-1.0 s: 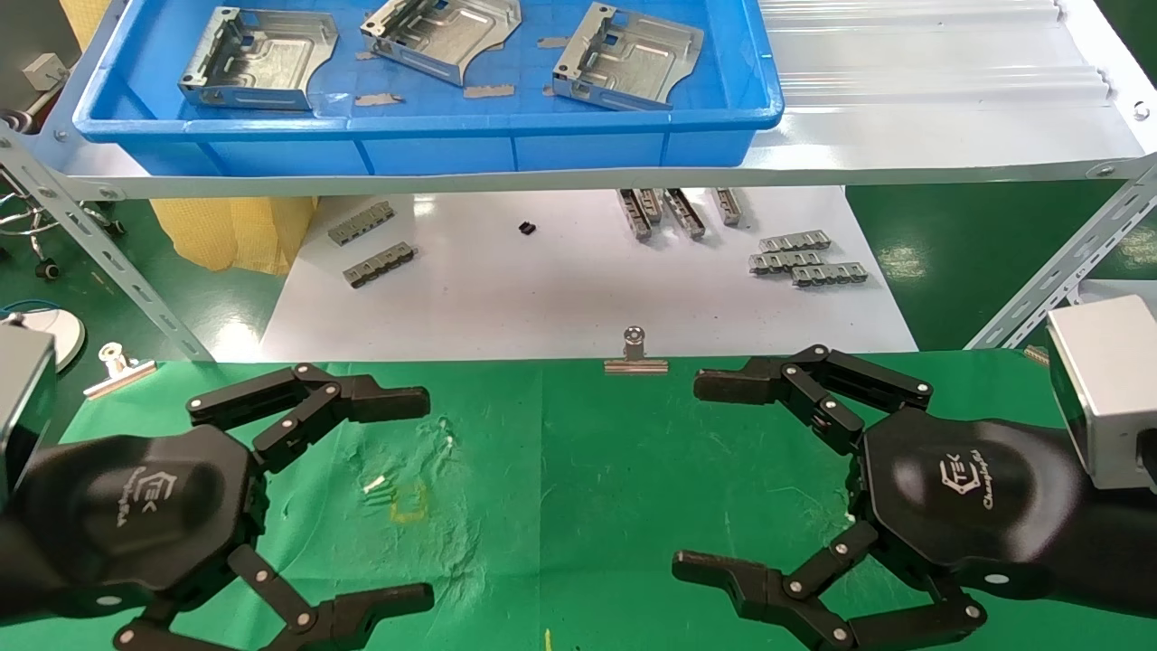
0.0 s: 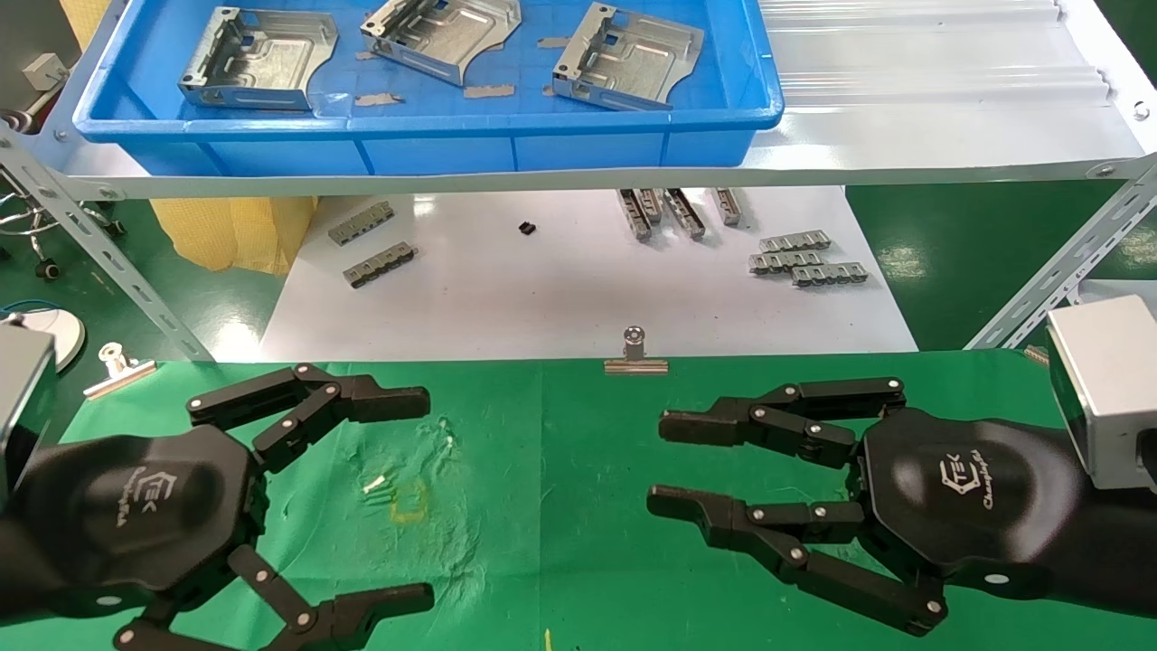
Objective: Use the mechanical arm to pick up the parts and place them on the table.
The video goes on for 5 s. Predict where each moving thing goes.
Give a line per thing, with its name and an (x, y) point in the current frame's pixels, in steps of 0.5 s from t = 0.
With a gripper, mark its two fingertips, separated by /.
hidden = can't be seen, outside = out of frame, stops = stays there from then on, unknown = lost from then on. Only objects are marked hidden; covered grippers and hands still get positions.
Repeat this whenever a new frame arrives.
stamped metal bracket: (443, 31) (443, 31) (443, 31) (443, 31) (443, 31) (443, 31) (461, 38) (490, 51) (520, 64) (488, 209) (439, 386)
robot's left gripper: (423, 569)/(420, 413) (444, 355)/(419, 234) outside outside (443, 4)/outside outside outside outside outside (445, 264)/(442, 249) (419, 439)/(420, 426)
robot's right gripper: (658, 507)/(665, 420) (653, 473)/(655, 448) (653, 465)/(654, 456) (653, 465)/(654, 456) (653, 465)/(654, 456) (653, 465)/(654, 456) (653, 465)/(654, 456) (653, 479)/(656, 443) (662, 521)/(670, 410) (678, 556)/(688, 388) (685, 567)/(694, 382)

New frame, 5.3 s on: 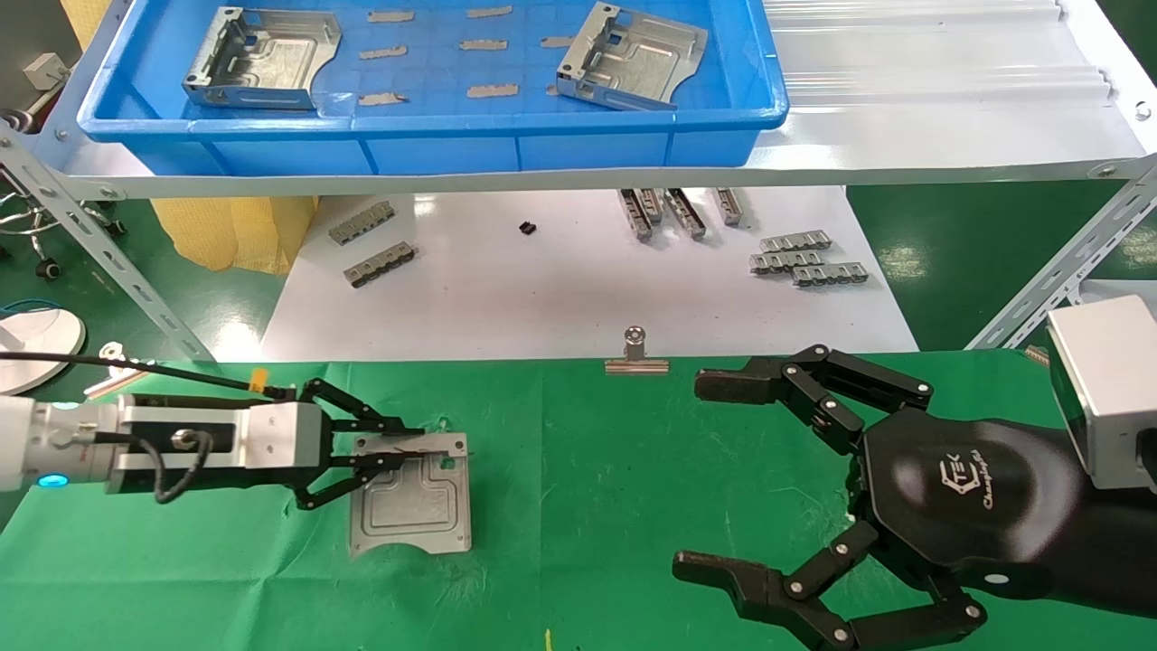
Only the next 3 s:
robot's left gripper: (416, 439)/(416, 427) (419, 424)/(417, 401) (407, 418)/(395, 367) (408, 418)/(388, 341) (410, 418)/(387, 328) (414, 446)/(395, 339) (421, 537)/(414, 393)

